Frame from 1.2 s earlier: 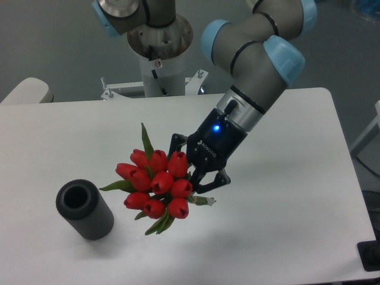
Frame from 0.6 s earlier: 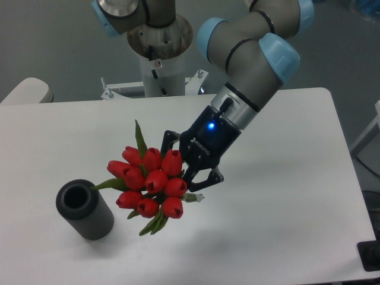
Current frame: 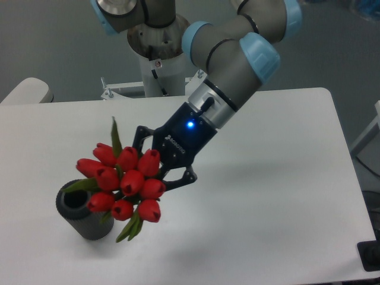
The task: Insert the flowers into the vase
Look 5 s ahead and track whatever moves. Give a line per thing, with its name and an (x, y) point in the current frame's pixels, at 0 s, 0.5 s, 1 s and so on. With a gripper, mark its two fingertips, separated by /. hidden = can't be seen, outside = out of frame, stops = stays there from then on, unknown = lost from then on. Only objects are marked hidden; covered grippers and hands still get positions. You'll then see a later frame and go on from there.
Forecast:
red tulip bouquet: (121, 182) (82, 179) (40, 167) (20, 154) (16, 148) (17, 147) (20, 148) (25, 150) (31, 157) (36, 167) (45, 177)
gripper: (138, 197)/(126, 185) (100, 197)/(88, 183) (53, 192)/(43, 178) (29, 178)/(21, 163) (20, 174)/(13, 158) (23, 175)/(17, 160) (26, 175)/(21, 160) (31, 176)/(26, 162) (41, 180)/(36, 166) (47, 188)/(42, 175) (55, 197)/(50, 184)

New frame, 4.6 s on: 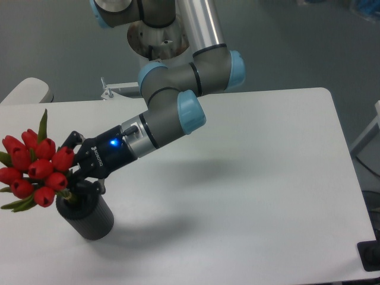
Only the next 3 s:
red tulip bouquet: (37, 169) (47, 179) (56, 188) (59, 195) stops
gripper: (49, 190)/(44, 177) (58, 197)/(53, 184) (73, 207)/(60, 174) (84, 208)/(67, 172) (104, 198)/(87, 166) (164, 176)/(141, 153) (214, 171)/(189, 151)

